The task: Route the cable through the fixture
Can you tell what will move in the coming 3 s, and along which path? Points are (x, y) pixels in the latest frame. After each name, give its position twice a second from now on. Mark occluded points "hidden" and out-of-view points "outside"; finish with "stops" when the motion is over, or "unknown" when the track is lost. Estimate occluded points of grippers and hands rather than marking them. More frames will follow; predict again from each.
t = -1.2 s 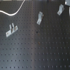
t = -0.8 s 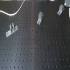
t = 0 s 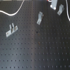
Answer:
white cable: (67, 10) (67, 9) (66, 9) (65, 8) (64, 8) (63, 7) (63, 7)

